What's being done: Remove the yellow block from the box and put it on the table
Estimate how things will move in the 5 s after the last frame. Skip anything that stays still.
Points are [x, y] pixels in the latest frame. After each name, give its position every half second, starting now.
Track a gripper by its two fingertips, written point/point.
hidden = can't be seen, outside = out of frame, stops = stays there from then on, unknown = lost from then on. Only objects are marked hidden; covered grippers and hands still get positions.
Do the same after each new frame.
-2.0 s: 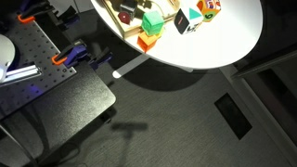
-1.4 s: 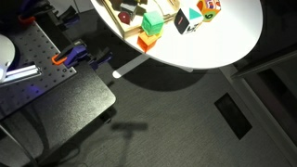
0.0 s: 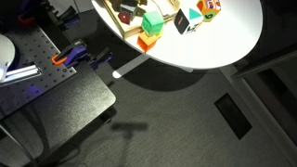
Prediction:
yellow block: hidden hidden hidden hidden [141, 0] [151, 1] [160, 2] [166, 6] [171, 13] [180, 36] [187, 37]
robot gripper: outside outside outside outside outside outside outside [175, 8]/[165, 2] [178, 13]/[169, 7] [182, 19]/[177, 23] [177, 7]/[168, 7]

